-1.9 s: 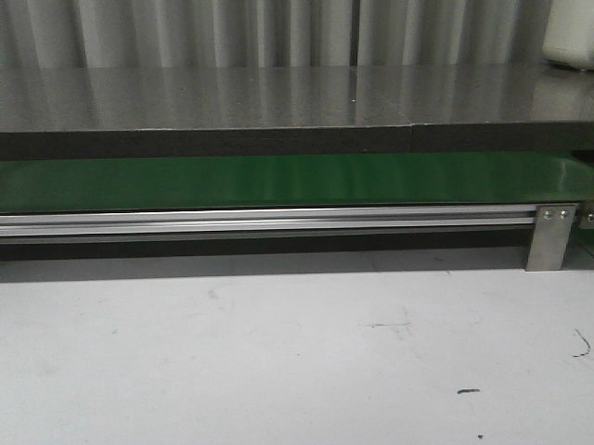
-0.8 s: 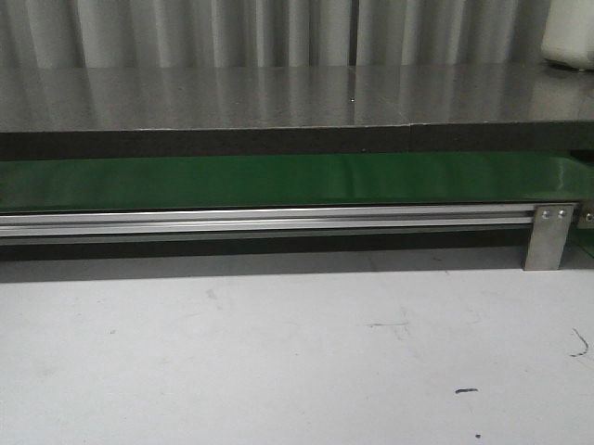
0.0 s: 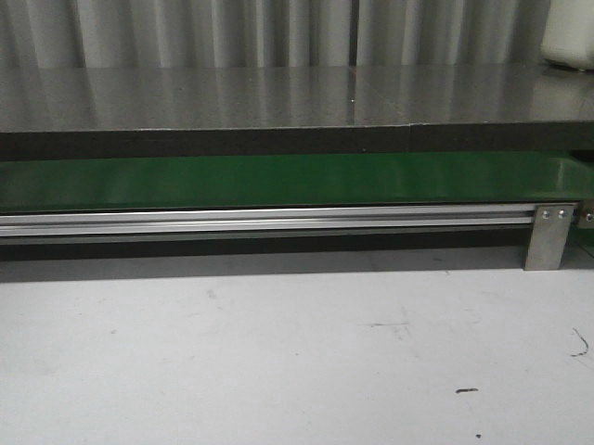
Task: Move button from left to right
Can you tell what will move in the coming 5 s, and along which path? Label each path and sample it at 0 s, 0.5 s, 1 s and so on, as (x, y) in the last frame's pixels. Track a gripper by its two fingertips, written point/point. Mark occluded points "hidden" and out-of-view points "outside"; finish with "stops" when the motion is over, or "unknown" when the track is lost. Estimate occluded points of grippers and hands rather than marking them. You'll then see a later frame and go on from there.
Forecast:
black push button with orange cap: hidden (5, 167) (31, 173) (73, 173) (114, 173) (157, 172) (202, 171) (246, 170) (286, 169) (326, 168) (367, 167)

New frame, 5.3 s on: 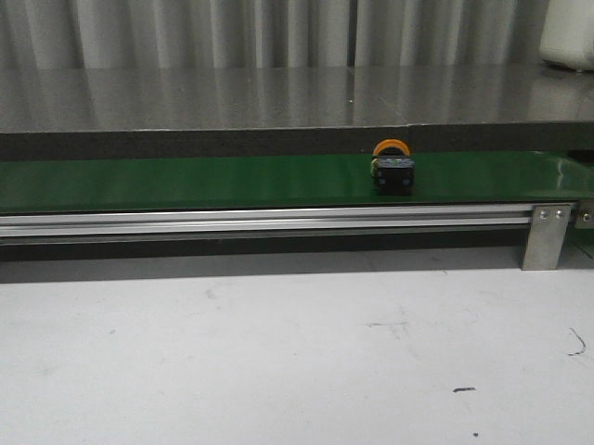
black push button with orange cap: (393, 167) (434, 165) (465, 156) (495, 145) (524, 134) hidden hidden hidden hidden hidden hidden
right gripper: outside (538, 86)/(592, 79) (530, 98)/(579, 91) (519, 112)/(563, 105) (509, 126)/(547, 120) outside outside outside outside outside outside

